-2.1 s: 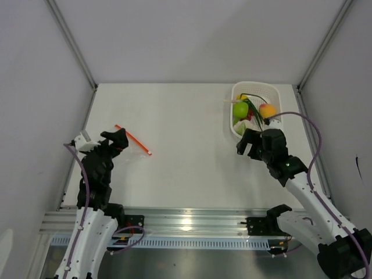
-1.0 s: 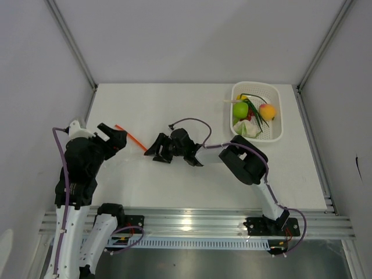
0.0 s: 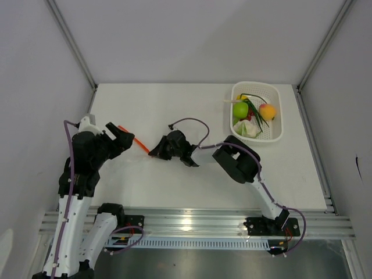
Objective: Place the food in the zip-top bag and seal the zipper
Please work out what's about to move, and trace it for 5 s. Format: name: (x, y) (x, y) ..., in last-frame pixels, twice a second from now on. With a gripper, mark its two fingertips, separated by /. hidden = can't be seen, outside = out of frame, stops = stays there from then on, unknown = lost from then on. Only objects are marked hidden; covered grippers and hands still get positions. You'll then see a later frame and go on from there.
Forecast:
clear zip-top bag with orange zipper: (122, 155) (137, 148) (150, 140) (148, 143) (149, 147) (157, 147) (160, 145) stops
green onion: (250, 108) (250, 108) (250, 108) (250, 108) (250, 108) (250, 108) (250, 108) (250, 108) (250, 108) (249, 106) (238, 89)
robot's left gripper: (118, 143)/(133, 134) (130, 139)/(143, 132) (141, 126)/(155, 120) (143, 133)/(158, 127) (152, 134)/(152, 134) (158, 136)/(158, 136) (165, 136)/(165, 136) (168, 134)/(168, 134) stops
robot's right gripper: (150, 154)/(151, 154) (166, 134)/(166, 134) (172, 136)/(172, 136) (169, 143)/(169, 143) (170, 147)/(176, 144) (202, 127)/(220, 127) (229, 106)/(242, 113) (222, 97)/(229, 108) (224, 94)/(227, 104) (225, 100)/(226, 106) (222, 106)/(222, 106)

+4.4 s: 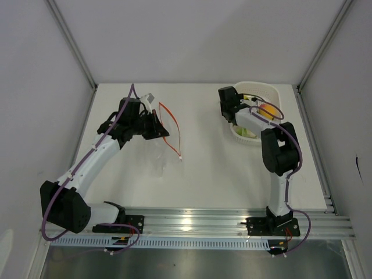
clear zip-top bag with orange zipper: (161, 143) (161, 143) (160, 144) (157, 145) (155, 146) (153, 148) (155, 149) (160, 151) (164, 151) (166, 152) (169, 153)
green onion: (250, 108) (239, 91) (222, 96) (215, 119) (213, 137) (212, 155) (211, 153) (203, 141) (194, 145) (189, 143) (187, 146)
orange peach: (267, 112) (266, 107) (261, 100) (257, 98) stops
robot's left gripper: (169, 134)/(169, 134) (168, 134)/(168, 134) (166, 137)/(166, 137) (162, 137)/(162, 137) (162, 139)/(162, 139) (162, 139)/(162, 139) (162, 140)/(162, 140) (172, 146)/(172, 146) (177, 145)/(177, 145) (179, 146)/(179, 146) (180, 149)/(180, 149)
robot's right gripper: (225, 99)/(226, 106) (223, 106)/(223, 106) (219, 116)/(219, 116) (219, 184)/(219, 184) (215, 188)/(222, 186) (217, 186)/(218, 185) (216, 178)/(216, 178) (218, 170)/(218, 170) (215, 173)/(215, 173) (206, 172)/(206, 172) (206, 172)/(206, 172)

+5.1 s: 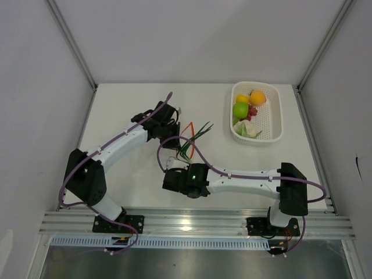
clear zip-top bag with orange zipper: (169, 153) (170, 155) (171, 157) (172, 155) (174, 153) (176, 149) (177, 144) (177, 140) (179, 144) stops
green onion: (188, 148) (183, 155) (178, 161) (176, 161) (176, 159) (175, 152) (175, 145) (173, 141) (179, 148) (183, 158) (183, 157)
robot's left gripper: (181, 150)/(181, 150) (179, 153)/(179, 153) (180, 153)/(180, 153) (183, 153)/(183, 153) (179, 152)/(179, 152) (180, 151)/(180, 151) (178, 148)/(178, 148) (182, 143)/(182, 143) (182, 149)/(182, 149) (183, 148)/(183, 148) (176, 140)/(176, 140)
robot's right gripper: (206, 173)/(206, 173) (210, 172)/(210, 172) (196, 176)/(196, 176) (191, 169)/(191, 169) (201, 176)/(201, 176) (200, 170)/(200, 170) (200, 164)/(200, 164) (193, 162)/(193, 162) (194, 171)/(195, 171) (204, 183)/(205, 183) (209, 182)/(209, 182)

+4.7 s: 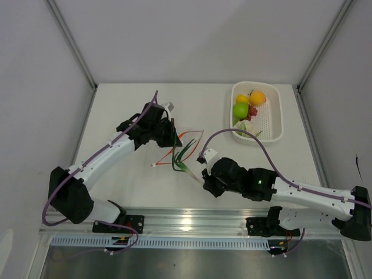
green onion: (183, 160) (183, 155) (183, 149) (183, 145) (181, 147) (179, 148) (178, 145) (179, 142) (180, 138) (180, 135) (180, 133)
robot's left gripper: (181, 145)/(181, 145) (174, 139)/(174, 139) (179, 147)/(179, 147) (177, 142)/(177, 142) (169, 142)/(169, 142) (174, 141)/(174, 141) (176, 142)/(176, 142) (170, 141)/(170, 141) (171, 142)/(171, 142) (178, 142)/(178, 142) (178, 141)/(178, 141)
robot's right gripper: (205, 186)/(205, 185) (212, 178)/(212, 178) (209, 174)/(209, 173) (196, 171)/(196, 171) (203, 176)/(203, 176) (192, 171)/(192, 171) (184, 170)/(184, 170) (199, 166)/(199, 166) (195, 157)/(195, 157) (191, 164)/(192, 164) (180, 155)/(180, 155)

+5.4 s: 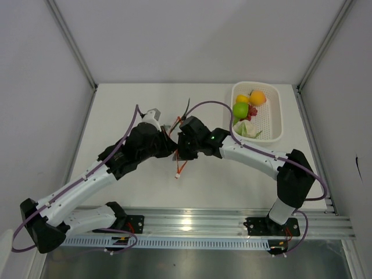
clear zip-top bag with orange zipper: (176, 145) (178, 149) (181, 153) (184, 155) (189, 151) (193, 150) (194, 149) (194, 148) (193, 152) stops
green onion: (178, 137) (183, 140) (189, 144) (191, 145) (191, 141) (189, 142) (187, 144) (186, 143) (185, 147) stops
robot's left gripper: (178, 145)/(178, 145) (188, 141)/(188, 141) (189, 145)/(189, 145) (189, 146)/(189, 146) (185, 146)/(185, 146) (174, 148)/(174, 148) (171, 150)/(171, 150) (167, 145)/(167, 145) (172, 154)/(172, 154) stops
robot's right gripper: (174, 159)/(175, 159) (184, 160)/(197, 159) (195, 148)/(206, 147) (203, 150)/(213, 149) (202, 144)/(202, 144) (202, 130)/(202, 130) (199, 132)/(199, 132) (198, 129)/(198, 129) (198, 128)/(214, 127) (241, 127)/(260, 135) (238, 129)/(256, 137)

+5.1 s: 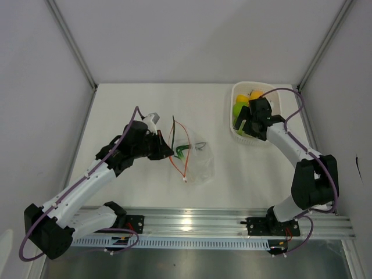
clear zip-top bag with orange zipper: (192, 153) (192, 153) (192, 153) (193, 153) (193, 153) (189, 153) (183, 151) stops
white cauliflower with leaves: (246, 128) (246, 125) (246, 124) (243, 113) (210, 116) (194, 133) (179, 146) (182, 147) (182, 148) (181, 146) (181, 144)
robot's right gripper: (238, 128)/(256, 135) (239, 126)/(253, 131) (247, 126)/(251, 128) (249, 116)/(255, 118) (217, 117)/(223, 117) (199, 136)/(201, 141) (186, 152)/(187, 158) (186, 154)/(188, 160) (184, 152)/(187, 158) (187, 153)/(192, 159) (176, 144)/(184, 146)

